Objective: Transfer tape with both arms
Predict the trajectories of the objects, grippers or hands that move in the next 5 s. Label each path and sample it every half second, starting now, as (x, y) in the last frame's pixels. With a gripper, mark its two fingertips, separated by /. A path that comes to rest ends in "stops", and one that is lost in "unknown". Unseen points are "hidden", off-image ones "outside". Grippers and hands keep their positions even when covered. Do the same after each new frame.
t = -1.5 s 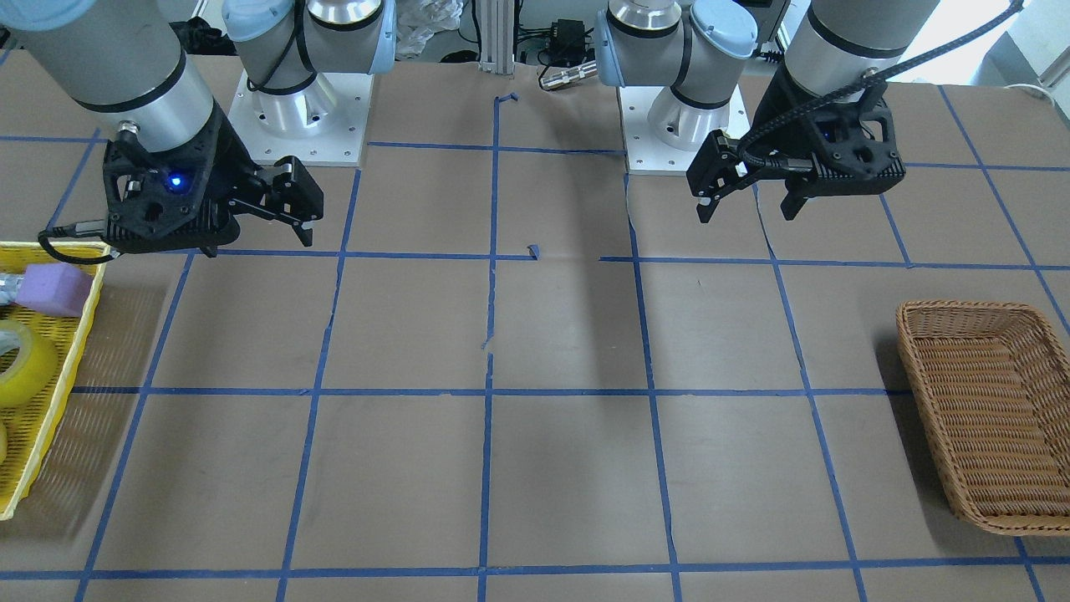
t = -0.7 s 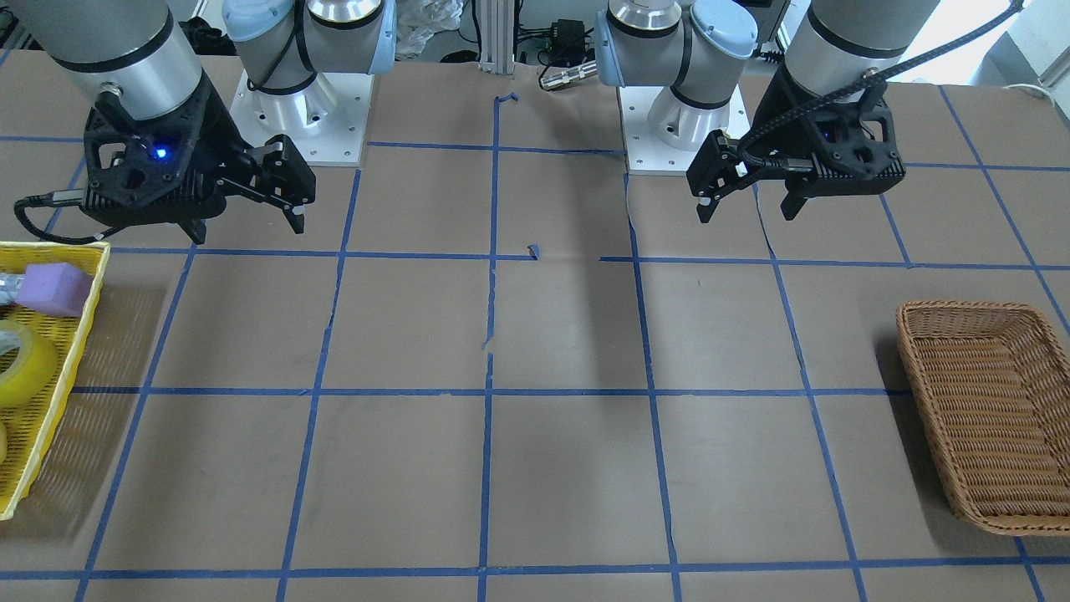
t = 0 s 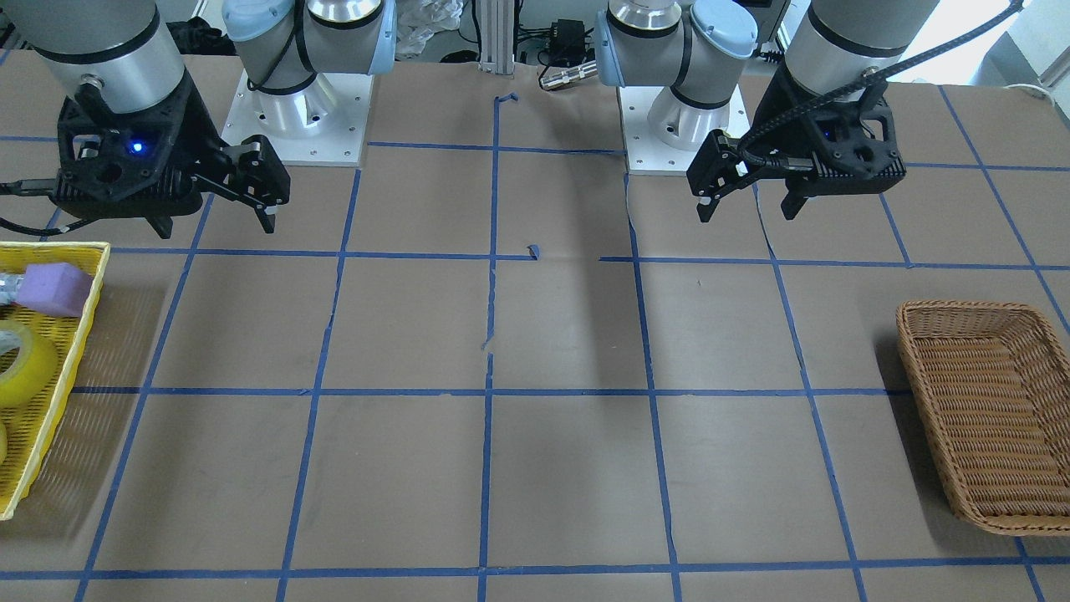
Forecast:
yellow tape roll: (17, 363) (17, 363) (17, 363) (17, 363) (17, 363) (17, 363) (17, 363) (14, 362) (7, 361) (0, 360) (100, 381)
robot's right gripper: (266, 224)/(171, 228) (266, 230)/(171, 235) (249, 233)/(154, 236) (72, 272)/outside outside (35, 376)/outside (27, 359)/outside (50, 356)/outside (47, 354)/(8, 347) (5, 360)/outside outside

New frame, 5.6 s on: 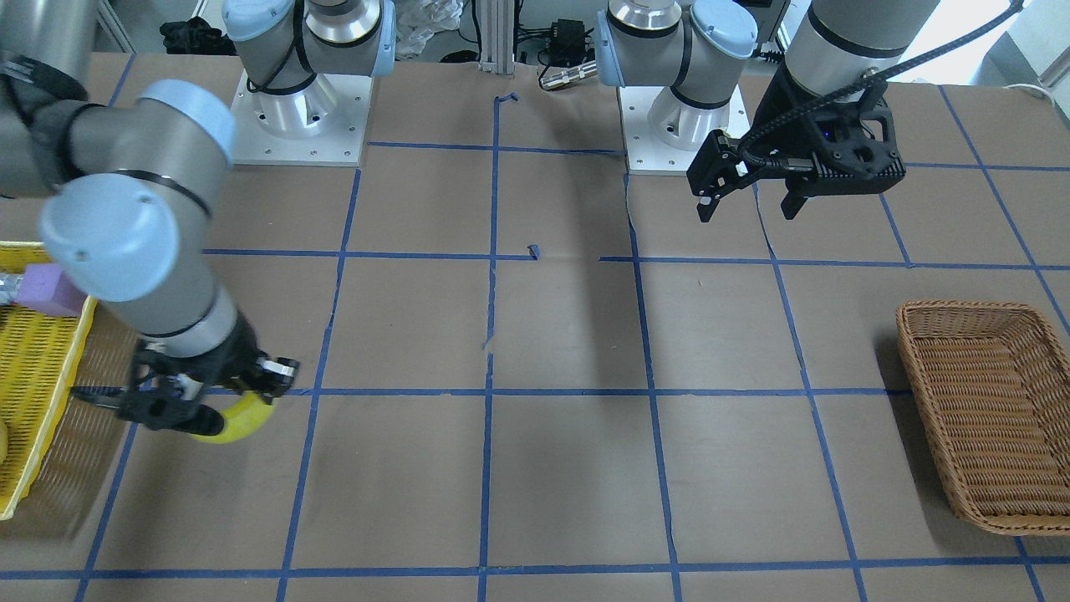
yellow tape roll: (231, 410) (317, 407) (404, 405) (490, 403) (493, 398) (493, 398) (493, 398) (493, 398) (493, 398) (496, 402) (545, 404)
robot's left gripper: (781, 214)/(705, 217) (781, 214)/(705, 217) (781, 214)/(705, 217) (779, 215)/(703, 217) (745, 246)/(668, 249) (621, 309)/(549, 305) (554, 363)/(489, 353) (562, 400)/(498, 392) (563, 409)/(500, 404) (558, 406)/(505, 402) (540, 408)/(525, 406)
robot's right gripper: (252, 394)/(235, 391) (460, 407)/(445, 403) (525, 398)/(511, 394) (534, 397)/(496, 386) (444, 393)/(371, 381) (249, 389)/(165, 392) (123, 352)/(28, 363) (146, 328)/(52, 334) (228, 277)/(133, 287) (256, 234)/(164, 245) (257, 224)/(165, 233)

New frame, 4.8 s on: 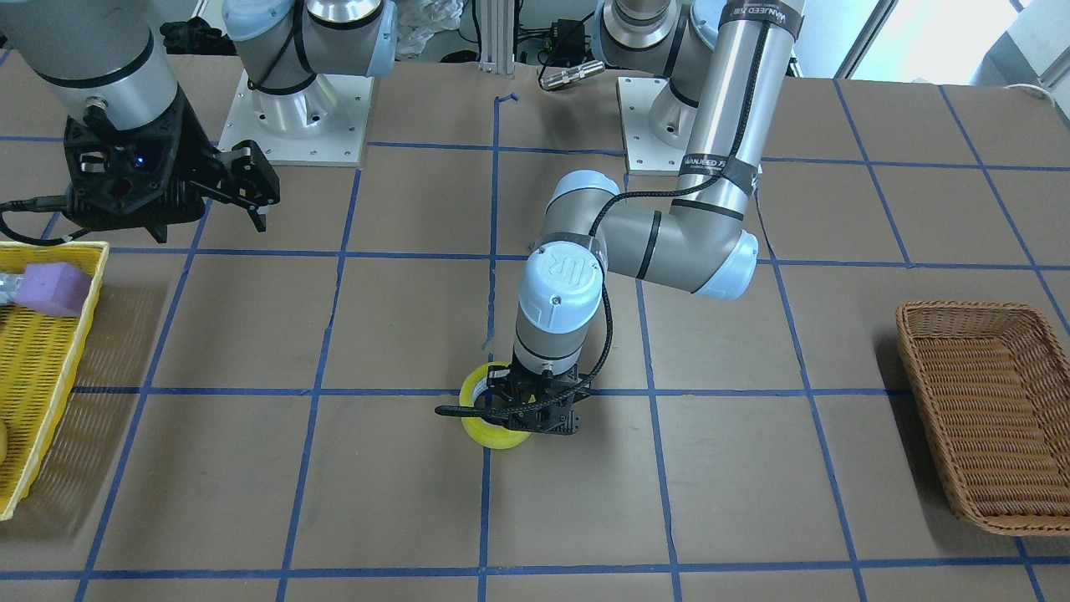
yellow tape roll: (498, 405) (613, 403) (728, 402) (901, 395) (953, 396) (1000, 398) (990, 408) (983, 415) stops
robot's left gripper: (544, 408)/(518, 406) (575, 409)/(559, 408) (754, 408)/(737, 407) (938, 403)/(922, 400) (1026, 411)/(1010, 408) (1041, 409)/(1026, 406) (1036, 414)/(1021, 410) (1063, 410)/(1007, 398) (1052, 360)/(981, 345) (905, 248)/(824, 246) (779, 215)/(697, 215)
robot's right gripper: (257, 223)/(166, 233) (257, 225)/(164, 235) (258, 227)/(167, 237) (262, 228)/(172, 238) (263, 228)/(173, 239) (261, 229)/(170, 240) (262, 226)/(170, 234) (273, 229)/(183, 232) stops

